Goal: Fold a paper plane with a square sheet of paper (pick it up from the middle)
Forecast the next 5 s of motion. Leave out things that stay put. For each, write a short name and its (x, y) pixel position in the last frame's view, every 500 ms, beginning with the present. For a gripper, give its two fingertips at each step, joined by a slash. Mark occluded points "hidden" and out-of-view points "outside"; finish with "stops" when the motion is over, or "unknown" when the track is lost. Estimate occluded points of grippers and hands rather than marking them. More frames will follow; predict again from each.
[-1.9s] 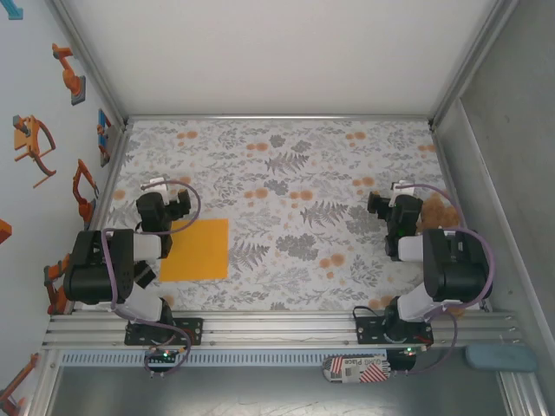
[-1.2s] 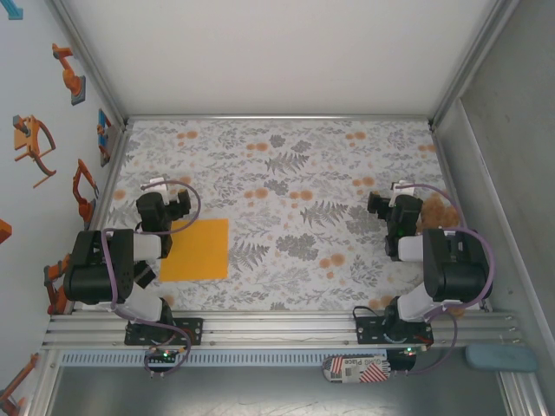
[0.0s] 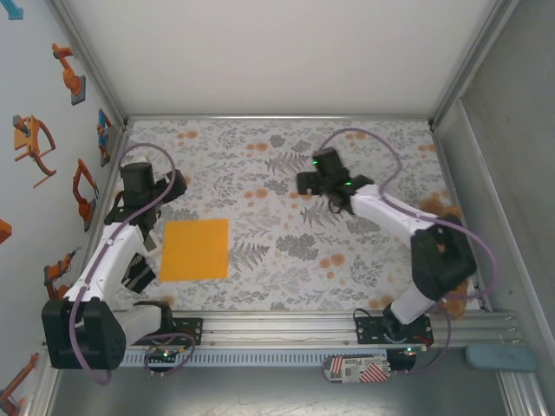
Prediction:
orange square paper sheet: (194, 250) (194, 250) (194, 250) (227, 229) (248, 211) (248, 211) (257, 208) (265, 205) stops
robot's left gripper: (146, 190)/(175, 178) (136, 199)/(164, 184) (135, 201)/(162, 185) (133, 200)/(160, 183) (153, 203)/(178, 188) (166, 204)/(191, 190) (182, 202)/(206, 188) (226, 201)/(247, 191) (243, 201)/(262, 193) stops
robot's right gripper: (304, 180)/(334, 178) (230, 223)/(255, 207) (220, 232)/(242, 213) (256, 216)/(275, 196) (261, 195)/(280, 189) (254, 212)/(264, 213) (262, 218)/(272, 218) (282, 211)/(291, 210) (289, 202)/(298, 205) (288, 202)/(296, 205) (284, 201)/(292, 204)

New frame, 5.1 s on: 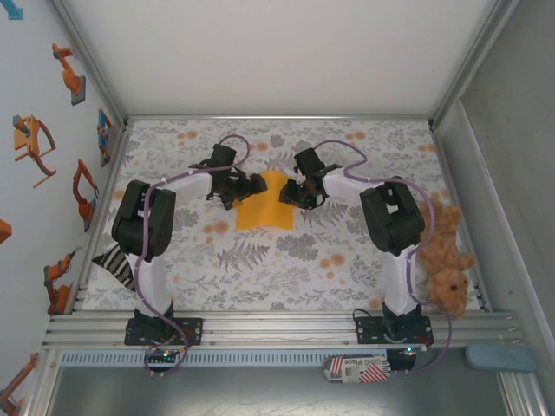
orange square paper sheet: (265, 200) (261, 198) (258, 197) (259, 202) (253, 172) (263, 156) (264, 151) (263, 153) (271, 162) (286, 180) (279, 201)
robot's left gripper: (243, 202)/(264, 192) (243, 201)/(265, 191) (244, 202)/(262, 194) (246, 204)/(253, 202) (253, 173)/(257, 172) (260, 152)/(262, 150) (259, 149)/(260, 147) (257, 154)/(258, 151) (254, 167)/(259, 159) (231, 188)/(247, 174) (233, 200)/(248, 185)
robot's right gripper: (282, 201)/(290, 204) (272, 200)/(280, 202) (266, 200)/(273, 203) (271, 204)/(278, 208) (284, 175)/(293, 182) (279, 155)/(287, 169) (275, 150)/(278, 160) (277, 150)/(279, 157) (284, 157)/(284, 157) (292, 166)/(292, 166) (276, 184)/(276, 184)

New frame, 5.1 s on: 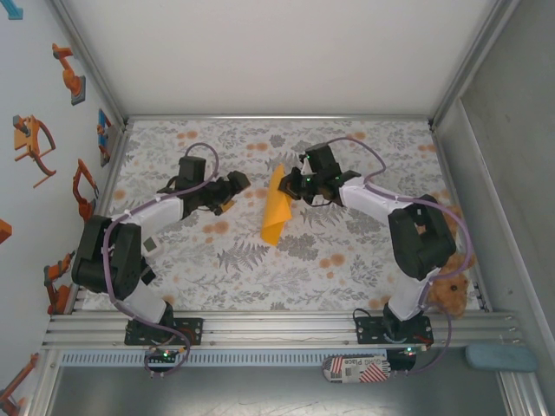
orange square paper sheet: (277, 205) (280, 216) stops
robot's left gripper: (234, 201)/(250, 186) (254, 220)/(273, 211) (259, 221)/(274, 215) (259, 221)/(272, 216) (258, 221)/(272, 217) (258, 222)/(271, 218) (259, 220)/(274, 216) (261, 221)/(274, 215) (265, 221)/(274, 218) stops
robot's right gripper: (278, 189)/(278, 189) (288, 210)/(288, 210) (287, 207)/(290, 210) (296, 206)/(302, 210) (290, 216)/(291, 217) (289, 221)/(289, 221) (290, 221)/(290, 221) (289, 221)/(289, 221) (288, 220)/(289, 220) (301, 201)/(310, 208) (302, 204)/(310, 210)

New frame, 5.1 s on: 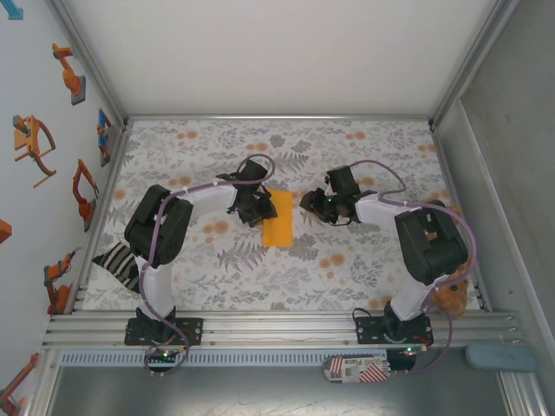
robot's left gripper: (264, 224)/(273, 221) (264, 224)/(272, 221) (264, 224)/(272, 222) (263, 225)/(272, 222) (262, 221)/(272, 218) (263, 196)/(268, 194) (278, 217)/(280, 216) (274, 224)/(276, 223) (250, 219)/(251, 219) (277, 223)/(278, 223) (256, 233)/(257, 232)
robot's right gripper: (302, 205)/(310, 211) (298, 206)/(305, 211) (290, 214)/(293, 216) (286, 220)/(286, 221) stops

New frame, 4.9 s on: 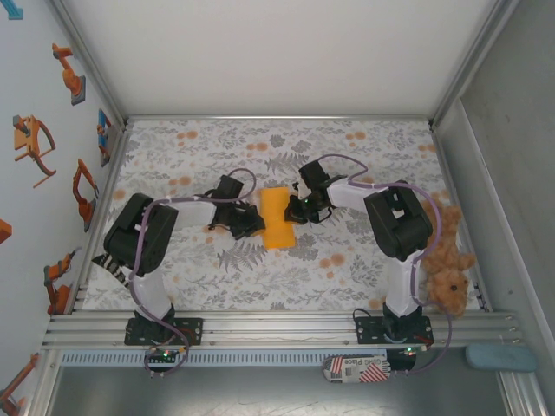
robot's left gripper: (264, 230)/(264, 230) (269, 222)/(270, 222) (269, 238)/(271, 237) (261, 233)/(263, 233) (273, 240)/(275, 239) (258, 251)/(259, 250) (271, 219)/(273, 219) (268, 214)/(269, 213) (253, 203)/(254, 203) (271, 208)/(272, 207) (254, 199)/(254, 198)

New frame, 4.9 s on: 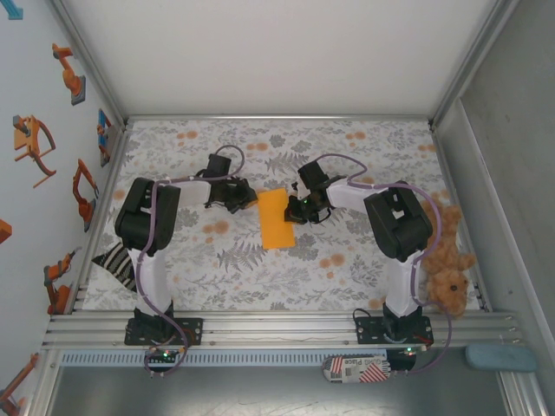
robot's left gripper: (257, 201)/(257, 201) (266, 193)/(267, 193) (259, 194)/(259, 193) (243, 186)/(244, 186) (261, 194)/(262, 194) (264, 198)/(264, 198) (263, 203)/(264, 203) (262, 207)/(263, 206) (261, 208)/(262, 208) (262, 207)/(262, 207) (261, 198)/(268, 194)
robot's right gripper: (288, 224)/(288, 224) (288, 224)/(288, 224) (288, 224)/(288, 224) (288, 221)/(288, 221) (288, 201)/(291, 201) (284, 215)/(289, 216) (266, 225)/(266, 225) (264, 226)/(264, 226) (264, 226)/(264, 226) (279, 253)/(280, 253) (284, 213)/(287, 214)

